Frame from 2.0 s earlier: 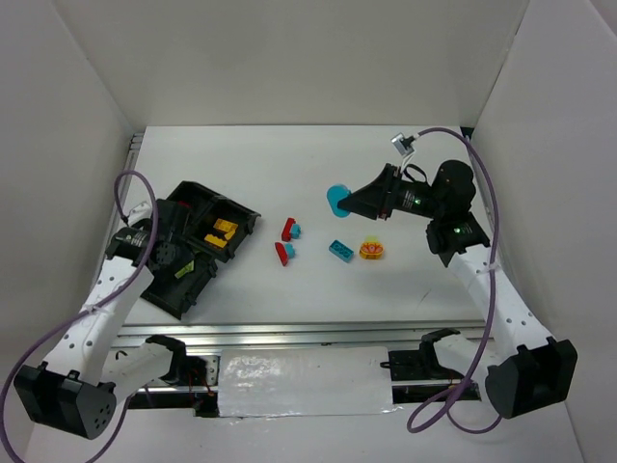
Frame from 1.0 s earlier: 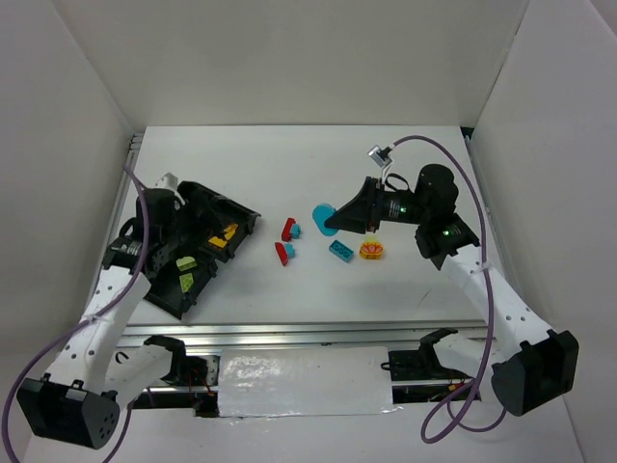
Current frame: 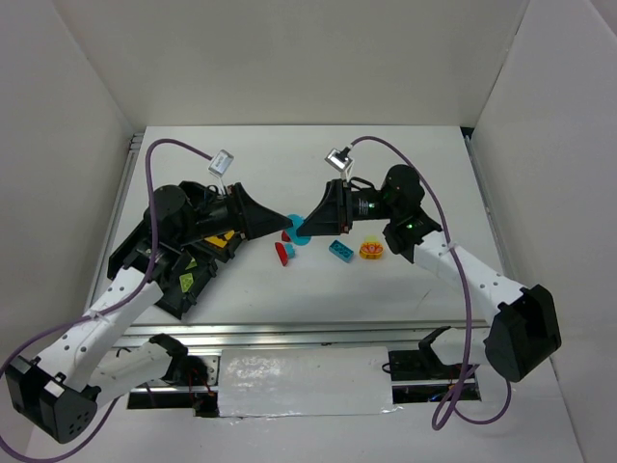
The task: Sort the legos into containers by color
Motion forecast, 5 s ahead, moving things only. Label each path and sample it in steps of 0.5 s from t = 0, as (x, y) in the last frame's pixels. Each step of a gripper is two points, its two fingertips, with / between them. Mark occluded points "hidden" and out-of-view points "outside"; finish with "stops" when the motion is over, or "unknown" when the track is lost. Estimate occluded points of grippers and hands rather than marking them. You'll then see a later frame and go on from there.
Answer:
teal oval lego: (297, 230) (296, 228) (293, 230) (189, 217) (136, 244) (151, 255) (147, 258) hidden hidden (147, 258) hidden
long teal rectangular lego: (341, 251) (341, 251) (341, 251) (341, 251) (341, 251) (341, 251) (341, 251) (339, 251) (308, 255) (278, 258) (271, 257)
robot's left gripper: (290, 221)/(293, 222) (291, 219)/(291, 219) (287, 219)/(287, 219) (179, 202)/(179, 202) (127, 234)/(127, 234) (120, 244)/(139, 223) (126, 237)/(152, 211) (156, 259)/(186, 240) (167, 256)/(196, 239) (215, 239)/(235, 225) (258, 240)/(266, 231)
robot's right gripper: (296, 231)/(295, 230) (295, 230)/(293, 229) (292, 235)/(288, 232) (300, 234)/(316, 235) (307, 248)/(323, 250) (309, 247)/(330, 249) (328, 238)/(359, 238) (329, 248)/(352, 244) (329, 258)/(340, 256) (270, 261)/(276, 258) (268, 259)/(267, 259)

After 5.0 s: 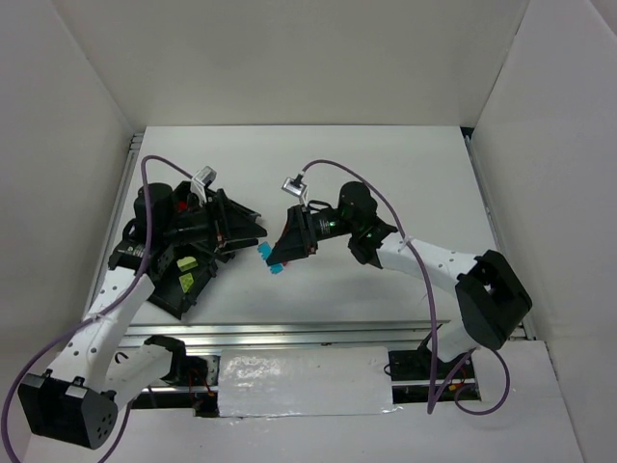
teal oval lego: hidden hidden hidden hidden (147, 258) (147, 258) (144, 262) (137, 269) hidden hidden hidden
long teal rectangular lego: (271, 258) (274, 252) (274, 250) (277, 245) (226, 213) (138, 241) (143, 247) (153, 258) hidden hidden hidden
robot's left gripper: (257, 240)/(266, 231) (265, 236)/(268, 232) (272, 233)/(273, 231) (274, 231)/(275, 229) (211, 194)/(219, 187) (116, 243)/(125, 231) (121, 245)/(137, 223) (121, 237)/(143, 210) (177, 256)/(206, 239) (189, 264)/(217, 250) (194, 262)/(220, 249)
robot's right gripper: (267, 260)/(266, 259) (270, 254)/(267, 254) (270, 250)/(267, 250) (272, 243)/(270, 244) (285, 235)/(291, 241) (298, 256)/(316, 259) (300, 261)/(318, 263) (302, 241)/(330, 245) (343, 227)/(374, 235) (360, 239)/(391, 244) (359, 248)/(381, 251)

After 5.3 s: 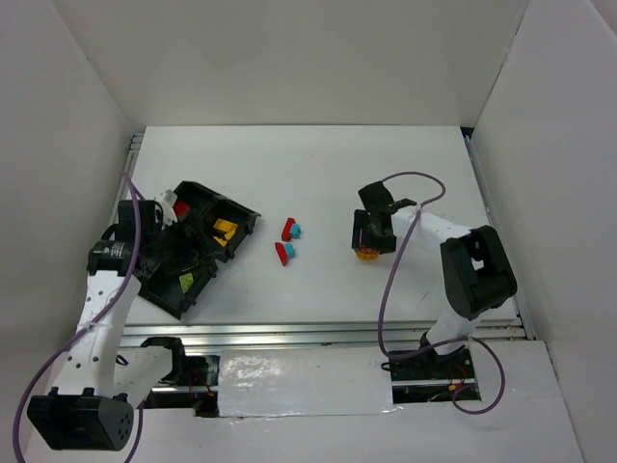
yellow rounded lego with orange pattern: (367, 252) (301, 264) (284, 267) (283, 264) (289, 269) (298, 278) (291, 272) (256, 242) (229, 227) (222, 230) (223, 231)
small lime green lego: hidden (279, 258) (277, 258) (275, 257) (252, 246) (205, 240) (183, 277) (178, 297) stops
robot's left gripper: (196, 262)/(222, 248) (247, 245)/(265, 231) (276, 258)/(290, 245) (282, 256)/(288, 250) (261, 234)/(268, 228) (187, 245)/(198, 237) (162, 275)/(191, 257) (159, 265)/(189, 245) (163, 275)/(195, 258) (164, 275)/(197, 261) (173, 267)/(205, 254)
robot's right gripper: (356, 249)/(379, 252) (291, 268)/(306, 256) (278, 276)/(290, 261) (280, 267)/(293, 251) (285, 277)/(298, 260) (294, 283)/(307, 267) (288, 276)/(303, 262) (242, 234)/(263, 230) (214, 221)/(234, 218) (222, 216)/(250, 211) (288, 254)/(318, 245)

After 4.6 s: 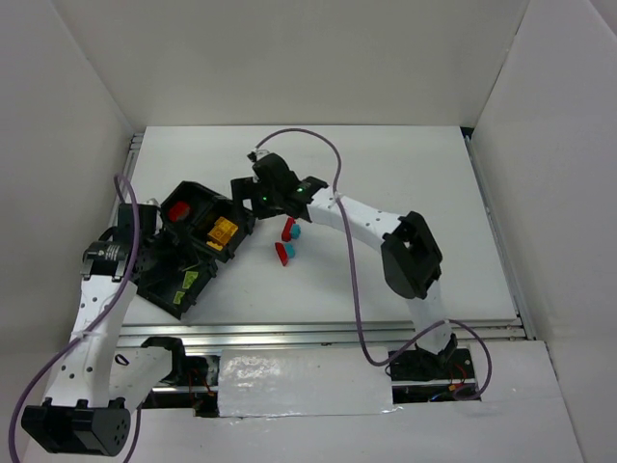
red curved lego: (281, 254) (281, 254) (282, 254) (284, 255) (283, 256) (266, 257) (252, 259) (250, 261) (254, 261) (261, 262) (264, 264)
small teal square lego: (289, 251) (289, 251) (289, 251) hidden hidden hidden hidden hidden (264, 254) (272, 256) (284, 256)
robot's left gripper: (165, 274)/(198, 260) (175, 266)/(207, 254) (178, 262)/(209, 250) (179, 262)/(210, 249) (182, 262)/(213, 250) (194, 263)/(222, 251) (236, 256)/(254, 241) (245, 251)/(252, 245) (248, 248)/(255, 243) (259, 246)/(261, 248) (262, 247)/(263, 250)
robot's right gripper: (233, 217)/(262, 211) (288, 254)/(318, 245) (279, 258)/(305, 249) (278, 260)/(298, 252) (276, 260)/(295, 248) (277, 266)/(290, 258) (249, 261)/(262, 254) (246, 262)/(259, 256) (250, 263)/(269, 255) (271, 253)/(274, 251) (267, 255)/(267, 254)

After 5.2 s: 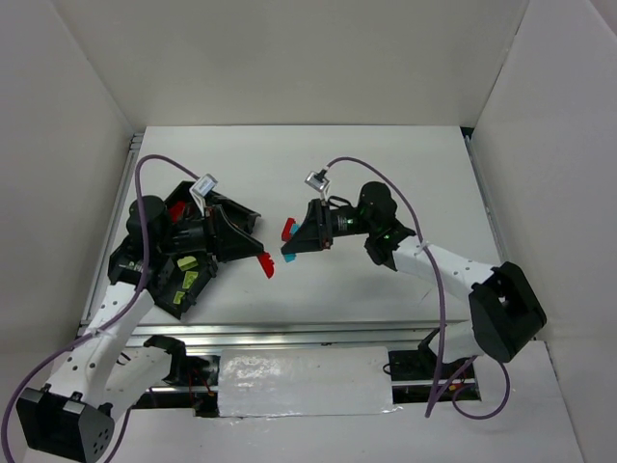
red curved lego: (265, 264) (223, 204) (176, 195) (184, 213) (184, 213) (184, 213) (184, 213) hidden hidden (184, 213) (184, 213)
small teal square lego: (289, 256) (310, 248) (321, 252) (322, 252) (316, 245) (306, 230) (290, 225) (285, 221) (272, 204) hidden (147, 247)
robot's left gripper: (262, 246)/(263, 249) (214, 193)/(224, 189) (161, 188)/(171, 180) (151, 198)/(177, 179) (197, 180)/(224, 182) (241, 195)/(259, 223) (283, 207)/(293, 239) (292, 214)/(296, 228) (275, 202)/(285, 211) (135, 235)/(147, 227) (125, 245)/(152, 226)
robot's right gripper: (282, 249)/(281, 248) (303, 242)/(306, 244) (313, 245)/(317, 245) (313, 246)/(317, 245) (308, 234)/(313, 237) (299, 218)/(301, 227) (281, 215)/(281, 225) (278, 212)/(278, 223) (296, 202)/(299, 227) (319, 216)/(331, 237) (319, 221)/(333, 241)

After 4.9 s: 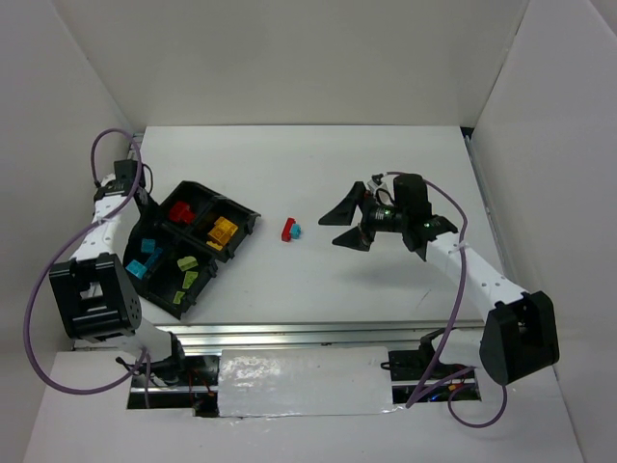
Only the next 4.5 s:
robot's left gripper: (125, 245)/(152, 227) (129, 230)/(158, 210) (162, 254)/(191, 239) (178, 248)/(207, 237) (186, 246)/(215, 237) (190, 245)/(218, 236) (228, 231)/(247, 218) (259, 219)/(274, 203) (275, 220)/(281, 214) (277, 220)/(284, 216)
robot's right gripper: (320, 221)/(333, 241) (294, 212)/(322, 223) (284, 227)/(314, 229) (281, 231)/(310, 233) (275, 225)/(299, 227) (281, 234)/(296, 234) (278, 232)/(293, 231) (270, 233)/(284, 230) (271, 234)/(285, 231) (269, 234)/(291, 230)

